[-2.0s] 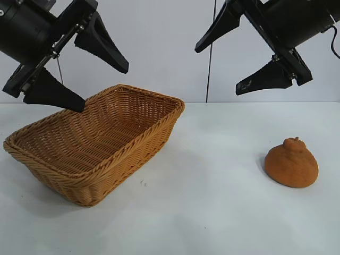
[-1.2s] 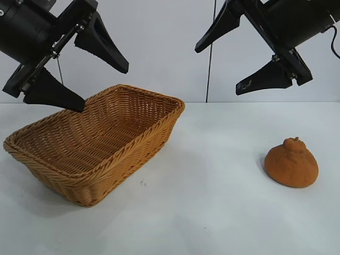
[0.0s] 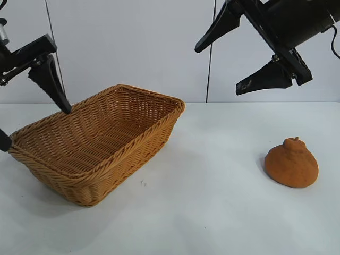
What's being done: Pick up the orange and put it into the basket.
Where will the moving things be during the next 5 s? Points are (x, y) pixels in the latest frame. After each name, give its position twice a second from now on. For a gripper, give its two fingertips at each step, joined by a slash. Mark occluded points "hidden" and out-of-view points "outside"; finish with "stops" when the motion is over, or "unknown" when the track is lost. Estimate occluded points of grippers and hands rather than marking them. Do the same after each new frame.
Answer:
wicker basket: (95, 143) (95, 143) (95, 143) (95, 143) (95, 143) (96, 143) (113, 137) (124, 135) (140, 153) (147, 163) (148, 165)
robot's left gripper: (5, 151)/(47, 127) (6, 154)/(50, 132) (28, 171)/(66, 147) (41, 190)/(76, 167) (31, 187)/(62, 166) (44, 182)/(50, 178) (54, 143)/(58, 140) (54, 138)/(58, 136) (74, 160)/(78, 159) (67, 168)/(91, 162) (38, 108)/(71, 105)

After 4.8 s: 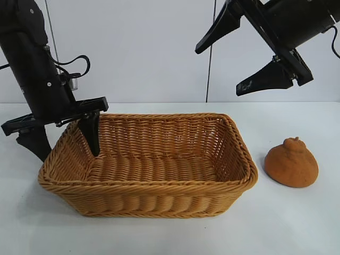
orange with knobbed top: (291, 163) (291, 163) (291, 163) (291, 163) (291, 163) (291, 163) (291, 163) (291, 163) (291, 163) (290, 163) (296, 147)
robot's left gripper: (56, 144)/(89, 138) outside/(10, 78) outside outside stops
robot's right gripper: (207, 66)/(232, 90) (207, 67)/(232, 91) (207, 68)/(232, 92) (207, 69)/(232, 93) (207, 69)/(232, 93) (212, 78)/(239, 99) (248, 83)/(280, 94) (305, 89)/outside (287, 159)/(320, 165) (299, 174)/(306, 175) (306, 115)/(309, 116)

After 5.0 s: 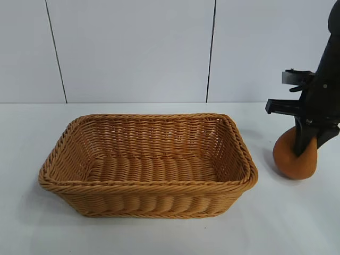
orange with knobbed top: (295, 152) (297, 82) (205, 74) (156, 113) (154, 159) (157, 165) stops
robot's right gripper: (306, 123)/(308, 123) (260, 83)/(262, 83) (165, 78)/(167, 78) (154, 158)/(155, 158) (144, 164)/(169, 163) (142, 87)/(180, 87) (201, 64)/(237, 62) (306, 57)/outside outside outside outside

